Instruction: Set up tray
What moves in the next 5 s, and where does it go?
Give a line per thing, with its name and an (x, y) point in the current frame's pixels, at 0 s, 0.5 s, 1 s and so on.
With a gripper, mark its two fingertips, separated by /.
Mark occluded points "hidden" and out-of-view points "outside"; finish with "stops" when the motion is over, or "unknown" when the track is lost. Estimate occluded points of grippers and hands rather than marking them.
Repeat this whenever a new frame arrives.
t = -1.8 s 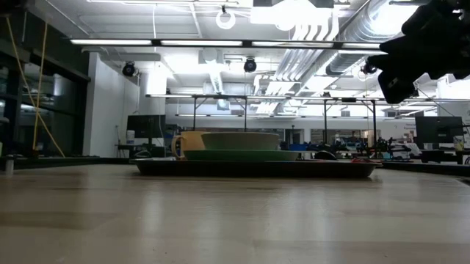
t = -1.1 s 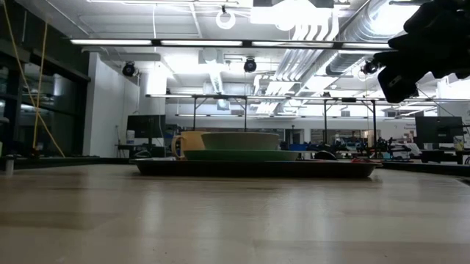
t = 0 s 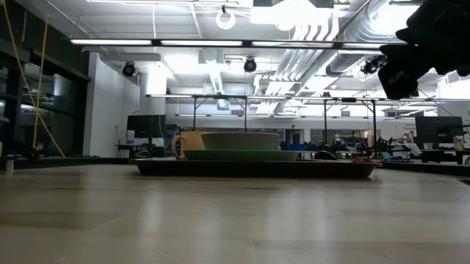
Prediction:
robot's right gripper: (397, 34)/(386, 44) (399, 28)/(388, 38) (399, 27)/(388, 38) (399, 27)/(388, 38) (399, 27)/(388, 38) (399, 27)/(387, 37) (398, 23)/(387, 34) stops

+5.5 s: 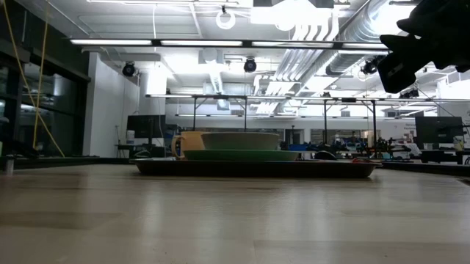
spoon with teal handle: hidden hidden hidden hidden hidden (92, 111) (146, 83) (216, 63) (254, 61) (277, 60) (284, 61)
robot's left gripper: outside outside outside outside outside (99, 121)/(100, 120) (175, 86)/(175, 85) (221, 56)/(221, 56) (267, 55)/(267, 55) (277, 59)/(277, 58) (281, 57)/(282, 56)
robot's right gripper: (398, 23)/(386, 34) (395, 25)/(384, 35) (395, 25)/(384, 35) (395, 25)/(384, 35) (395, 25)/(384, 35) (394, 24)/(384, 35) (391, 27)/(380, 37) (382, 32)/(374, 42) (382, 32)/(374, 43) (376, 32)/(369, 43) (364, 34)/(360, 44)

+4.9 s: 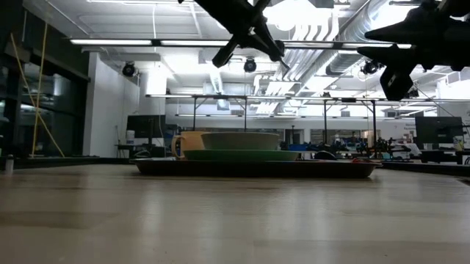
spoon with teal handle: (283, 60) (287, 67) (289, 69) (290, 70) (290, 70) (290, 70) (293, 70) (294, 70) (295, 70) stops
robot's left gripper: (281, 56)/(282, 56) (284, 63)/(285, 62) (288, 66)/(288, 65) (288, 66)/(288, 65) (288, 66)/(288, 65) (287, 66)/(288, 66) (291, 61)/(291, 61) stops
robot's right gripper: (364, 36)/(360, 46) (363, 36)/(358, 47) (346, 41)/(343, 51) (310, 53)/(310, 61) (298, 61)/(300, 69) (293, 51)/(296, 69) (287, 68)/(292, 83) (285, 70)/(289, 82) (286, 74)/(290, 84) (287, 77)/(289, 82) (287, 80)/(287, 80)

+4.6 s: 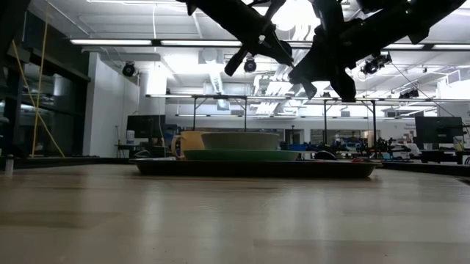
spoon with teal handle: (297, 70) (297, 70) (297, 70) (291, 76) (285, 82) (282, 89) (289, 96) (300, 101) (301, 117) (298, 135) (303, 143)
robot's left gripper: (292, 60)/(292, 59) (291, 60)/(292, 60) (289, 62)/(293, 58) (287, 66)/(293, 59) (287, 66)/(293, 59) (273, 72)/(279, 66) (219, 76)/(225, 74) (184, 91)/(188, 92) (166, 97)/(170, 98) (147, 101)/(150, 103) (144, 110)/(147, 112)
robot's right gripper: (287, 78)/(288, 81) (287, 79)/(287, 79) (286, 79)/(286, 79) (286, 80)/(286, 81) (286, 81)/(286, 81) (287, 87)/(287, 87) (292, 93)/(292, 93) (300, 100)/(300, 100) (302, 113)/(302, 113) (298, 132)/(298, 132) (303, 140)/(303, 140)

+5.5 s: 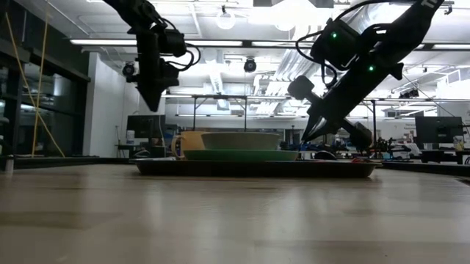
spoon with teal handle: (303, 145) (301, 153) (301, 153) (302, 154) (303, 156) (303, 157) stops
robot's left gripper: (152, 111)/(155, 111) (153, 111)/(156, 111) (154, 110)/(157, 111) (155, 110)/(158, 111) (155, 110)/(158, 111) (155, 110)/(158, 111) (156, 110)/(159, 111) (156, 110)/(159, 111) (150, 111)/(153, 112) (147, 97)/(150, 97) (144, 73)/(147, 71)
robot's right gripper: (301, 141)/(301, 141) (298, 151)/(298, 151) (299, 149)/(299, 149) (304, 153)/(304, 153) (304, 154)/(304, 154) (304, 156)/(304, 156) (302, 156)/(305, 157) (300, 155)/(307, 158) (307, 135)/(312, 137) (327, 122)/(331, 124) (336, 127)/(340, 128)

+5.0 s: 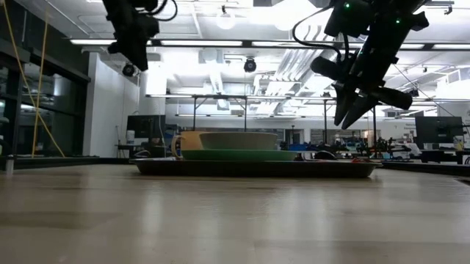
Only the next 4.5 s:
robot's left gripper: (144, 73)/(147, 71) (134, 60)/(137, 57) (133, 44)/(135, 39) (118, 46)/(119, 40) (110, 56)/(111, 49) stops
robot's right gripper: (336, 127)/(340, 128) (323, 123)/(327, 125) (324, 125)/(327, 126) (308, 137)/(311, 139) (304, 145)/(305, 145) (304, 142)/(305, 143) (300, 156)/(302, 156) (299, 155)/(301, 156) (305, 154)/(307, 155) (306, 153)/(308, 154)

